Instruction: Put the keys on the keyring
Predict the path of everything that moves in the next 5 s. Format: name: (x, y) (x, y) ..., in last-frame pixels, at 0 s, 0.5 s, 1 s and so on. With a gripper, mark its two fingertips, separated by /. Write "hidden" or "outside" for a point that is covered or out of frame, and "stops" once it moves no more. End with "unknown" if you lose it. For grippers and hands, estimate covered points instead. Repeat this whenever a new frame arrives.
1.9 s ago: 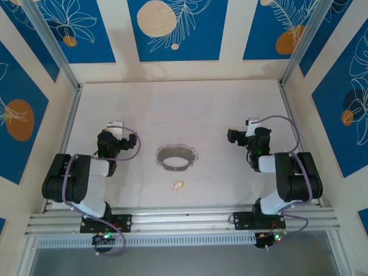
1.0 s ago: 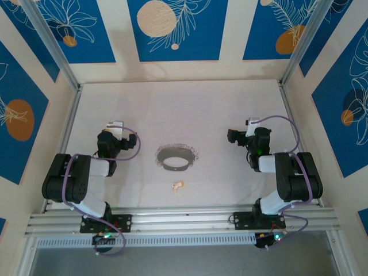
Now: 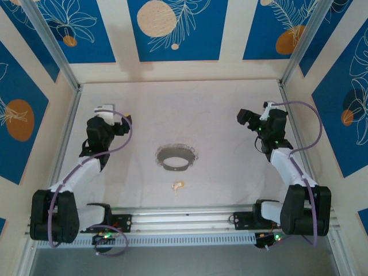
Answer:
oval metal plate with keyrings: (177, 158) (177, 158) (177, 158) (177, 158) (177, 158) (177, 156) (177, 151) stops
robot's left gripper: (108, 115)/(127, 115) (139, 130)/(151, 129) (156, 154)/(167, 154) (161, 158)/(172, 157) (163, 157)/(174, 156) (165, 155)/(175, 154) (165, 148)/(176, 148) (165, 139)/(176, 139) (161, 141)/(172, 141) stops
robot's right gripper: (242, 111)/(259, 117) (211, 134)/(223, 136) (199, 161)/(209, 162) (197, 162)/(205, 163) (193, 163)/(200, 164) (194, 160)/(199, 160) (199, 153)/(202, 154) (192, 150)/(200, 151) (185, 156)/(193, 156) (186, 155)/(193, 156) (185, 154)/(191, 155)

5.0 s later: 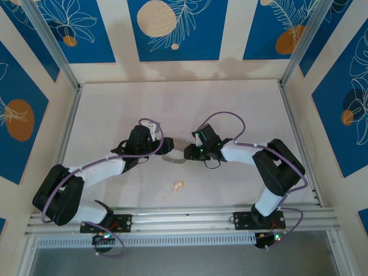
robot's left gripper: (161, 142)/(172, 141) (161, 142)/(172, 142) (161, 142)/(172, 142) (161, 142)/(172, 141) (161, 142)/(173, 141) (161, 141)/(173, 140) (159, 140)/(171, 140) (153, 138)/(165, 136) stops
robot's right gripper: (185, 154)/(191, 155) (186, 155)/(192, 155) (187, 154)/(194, 154) (186, 155)/(192, 155) (183, 155)/(188, 155) (185, 158)/(191, 158) (185, 162)/(191, 160) (183, 160)/(188, 157) stops

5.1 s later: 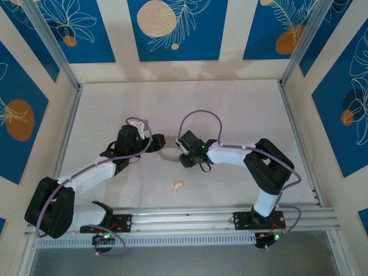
oval metal plate with keyrings: (174, 148) (174, 148) (174, 148) (174, 148) (174, 147) (175, 146) (175, 145) (182, 151) (183, 137) (186, 140) (185, 143)
robot's left gripper: (152, 139)/(163, 138) (151, 139)/(163, 137) (151, 139)/(163, 137) (151, 139)/(163, 137) (151, 140)/(162, 138) (151, 139)/(163, 137) (151, 139)/(163, 137) (157, 134)/(166, 133) (166, 122)/(171, 123) (174, 121)/(177, 122) (179, 123)/(181, 125)
robot's right gripper: (184, 160)/(190, 156) (185, 159)/(190, 154) (184, 159)/(188, 154) (186, 157)/(189, 153) (190, 153)/(190, 153) (187, 146)/(187, 145) (187, 141)/(188, 141) (187, 135)/(188, 135) (187, 128)/(187, 128) stops

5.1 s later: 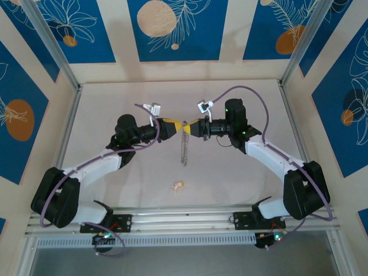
oval metal plate with keyrings: (185, 144) (183, 143) (181, 137) (181, 137) (187, 138) (194, 140) (184, 141) (191, 140) (189, 144) (187, 146) (186, 146)
robot's left gripper: (179, 123)/(181, 125) (183, 125)/(184, 126) (184, 125)/(184, 125) (185, 125)/(185, 125) (185, 125)/(185, 125) (186, 126)/(186, 126) (185, 125)/(185, 125) (178, 121)/(180, 125) (182, 128)/(184, 132) stops
robot's right gripper: (184, 128)/(184, 128) (184, 127)/(184, 127) (184, 127)/(184, 127) (190, 127)/(192, 125) (194, 125)/(196, 122) (188, 128)/(190, 126) (188, 127)/(188, 127) (192, 125)/(192, 125) (190, 128)/(190, 128) (188, 130)/(188, 130) (188, 131)/(188, 131)

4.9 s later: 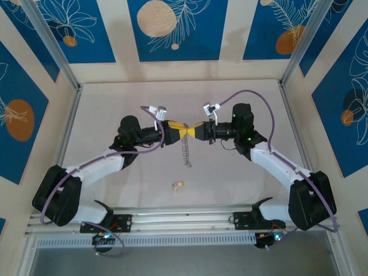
oval metal plate with keyrings: (186, 145) (186, 146) (187, 146) (187, 146) (184, 146) (180, 142) (180, 138) (183, 141) (185, 144) (186, 146) (186, 147)
robot's left gripper: (185, 127)/(186, 131) (187, 127)/(187, 130) (187, 130)/(187, 132) (187, 131)/(187, 131) (185, 133)/(185, 133) (179, 128)/(179, 128) (176, 123)/(176, 123) (179, 124)/(180, 124) (184, 131)/(184, 131) stops
robot's right gripper: (188, 131)/(188, 131) (188, 131)/(188, 131) (188, 130)/(188, 130) (188, 130)/(188, 130) (191, 128)/(192, 126) (204, 133)/(206, 130) (205, 136)/(208, 134) (202, 128)/(204, 126) (196, 128)/(196, 125) (191, 131)/(191, 128) (189, 131)/(189, 129)

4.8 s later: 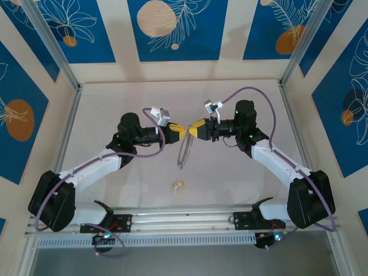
robot's left gripper: (186, 131)/(186, 132) (186, 132)/(186, 132) (186, 132)/(186, 132) (186, 132)/(186, 132) (186, 130)/(186, 132) (185, 129)/(186, 134) (185, 128)/(186, 134) (180, 123)/(184, 132) (181, 124)/(185, 133) (185, 125)/(188, 134) (188, 130)/(188, 130)

